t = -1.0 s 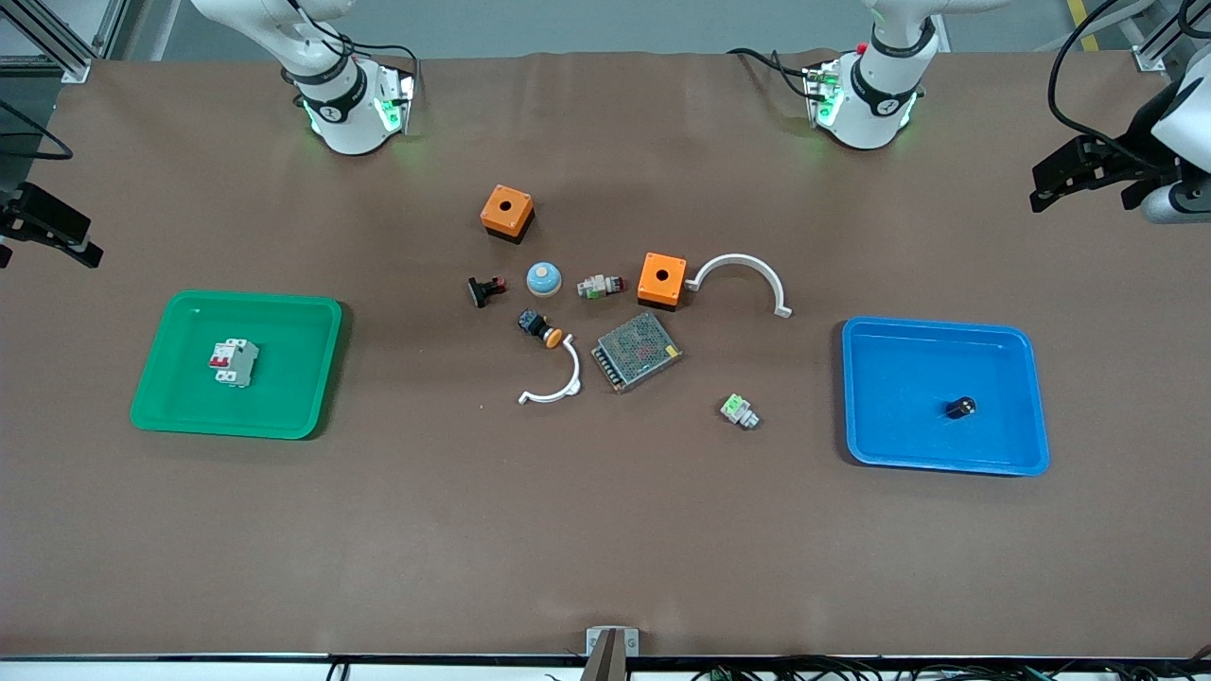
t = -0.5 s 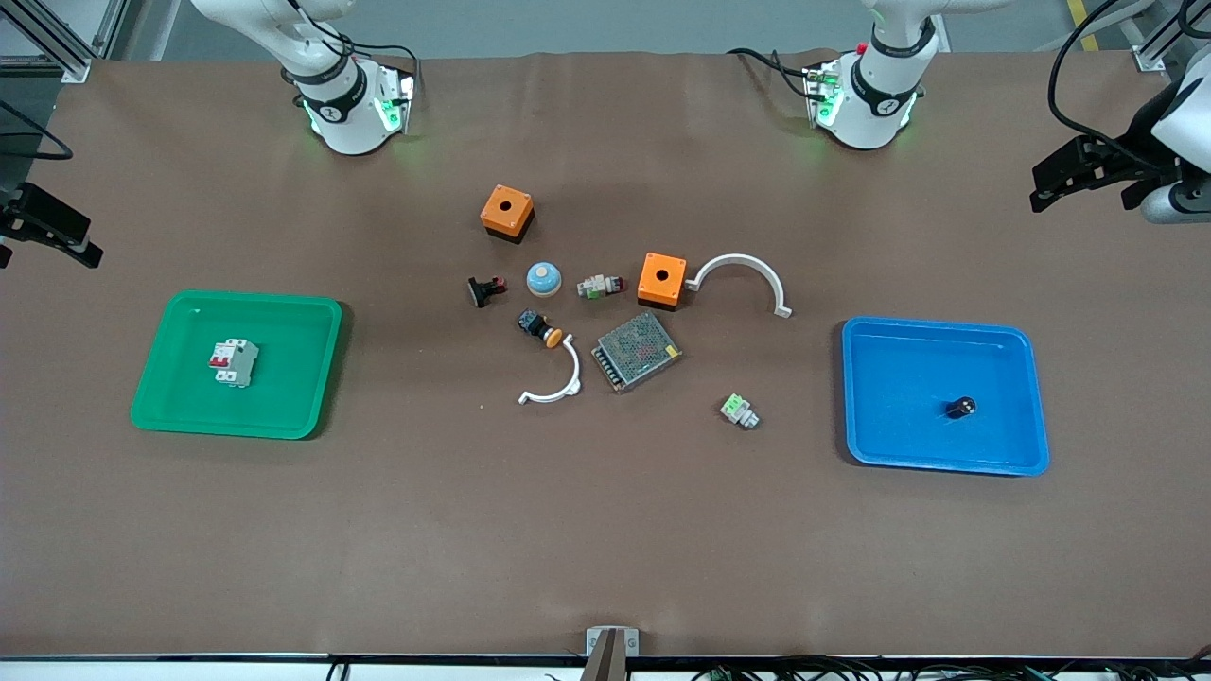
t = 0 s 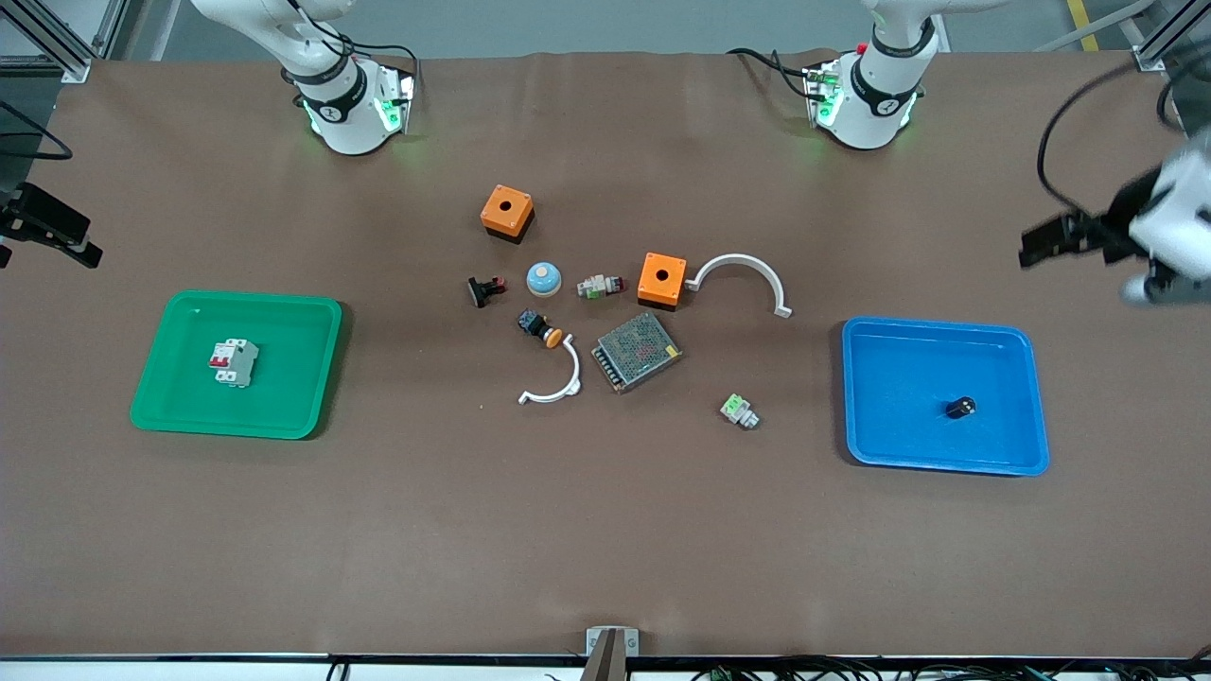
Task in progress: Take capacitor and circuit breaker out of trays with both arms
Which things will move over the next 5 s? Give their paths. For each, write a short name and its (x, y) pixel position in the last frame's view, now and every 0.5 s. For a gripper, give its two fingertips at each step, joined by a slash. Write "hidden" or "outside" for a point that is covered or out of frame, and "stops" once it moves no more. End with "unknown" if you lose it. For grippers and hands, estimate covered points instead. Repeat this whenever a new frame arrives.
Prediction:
small black capacitor: (961, 407) (961, 407) (961, 407) (961, 407) (961, 407) (961, 407) (961, 407) (943, 402) (868, 381) (789, 358) (727, 342)
robot's left gripper: (1024, 264)/(1100, 261) (996, 358)/(1058, 351) (958, 387)/(1011, 381) (948, 400)/(990, 394) (948, 410)/(985, 402) (956, 414)/(983, 407) (954, 413)/(976, 406) (958, 418)/(976, 414) (879, 393)/(898, 390) (776, 363)/(793, 357) (727, 342)/(744, 336)
robot's right gripper: (11, 261)/(95, 260) (8, 261)/(91, 263) (30, 329)/(96, 340) (97, 360)/(154, 371) (155, 351)/(207, 354) (184, 345)/(232, 347) (195, 344)/(243, 343) (204, 347)/(250, 346) (217, 349)/(237, 348) (214, 349)/(234, 348) (198, 359)/(218, 359)

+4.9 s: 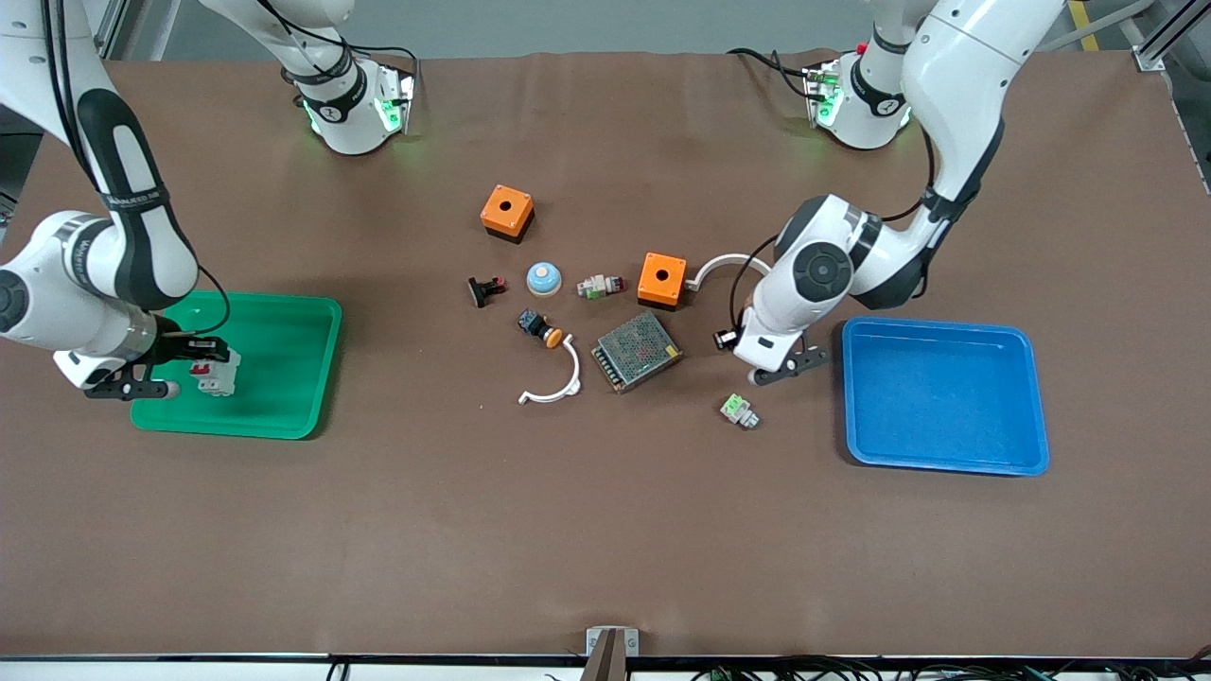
white and red circuit breaker: (216, 373) (255, 391) (374, 386) (462, 393) (478, 392) (491, 392) stops
robot's left gripper: (729, 345)/(745, 339) (730, 347)/(749, 339) (753, 381)/(799, 357) (867, 406)/(924, 380) (1016, 349)/(1092, 334) (1071, 269)/(1153, 263) (1062, 239)/(1142, 234) (1059, 233)/(1141, 228) (1040, 232)/(1121, 230) (1014, 226)/(1095, 226) (1000, 220)/(1078, 221)
robot's right gripper: (203, 357)/(223, 356) (222, 373)/(244, 376) (367, 365)/(389, 368) (455, 375)/(475, 378) (468, 376)/(488, 381) (488, 370)/(508, 375) (490, 372)/(510, 376) (475, 377)/(521, 386) (357, 357)/(416, 364) (183, 292)/(252, 299) (84, 289)/(163, 284)

